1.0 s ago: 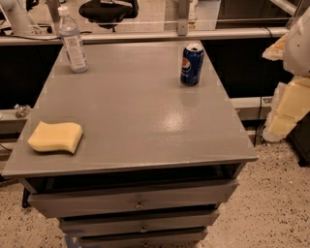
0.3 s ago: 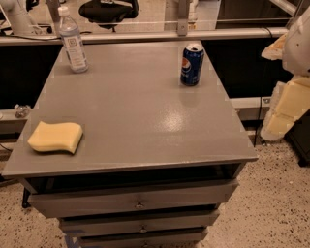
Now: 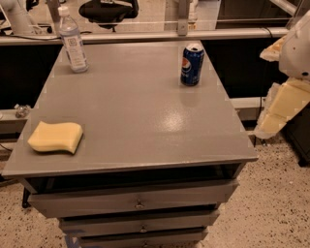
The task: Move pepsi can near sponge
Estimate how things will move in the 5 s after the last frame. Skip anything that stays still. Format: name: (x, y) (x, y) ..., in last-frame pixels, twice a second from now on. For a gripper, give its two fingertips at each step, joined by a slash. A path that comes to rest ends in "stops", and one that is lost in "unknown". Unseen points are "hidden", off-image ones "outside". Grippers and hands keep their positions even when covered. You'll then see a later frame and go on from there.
blue pepsi can: (192, 65) (192, 65) (192, 65) (192, 65) (192, 65) (192, 65) (192, 65) (192, 65) (191, 64) (183, 65) (175, 65)
robot gripper: (258, 134)/(261, 56) (240, 124)/(256, 55) (227, 113)/(249, 56) (216, 103)/(243, 58) (211, 99)/(240, 59) (205, 97)/(235, 60) (190, 92)/(220, 59) (177, 85)/(205, 56) (169, 76)/(193, 50) (169, 69)/(179, 55) (160, 69)/(171, 55)

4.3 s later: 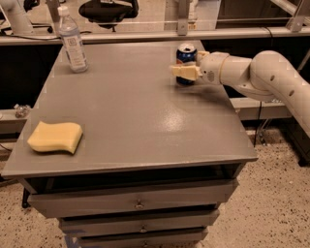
blue pepsi can: (186, 65) (178, 65) (169, 65) (156, 71) (135, 90) (114, 102) (98, 112) (92, 117) (90, 120) stops
robot gripper: (171, 69)/(182, 55) (163, 69)/(174, 55) (155, 69)/(165, 55) (141, 74)/(152, 60) (118, 94)/(128, 77) (97, 110)/(108, 89) (81, 124)/(92, 98) (75, 128)/(86, 103) (72, 130)/(83, 106) (71, 142)/(85, 98) (82, 143)/(99, 91)

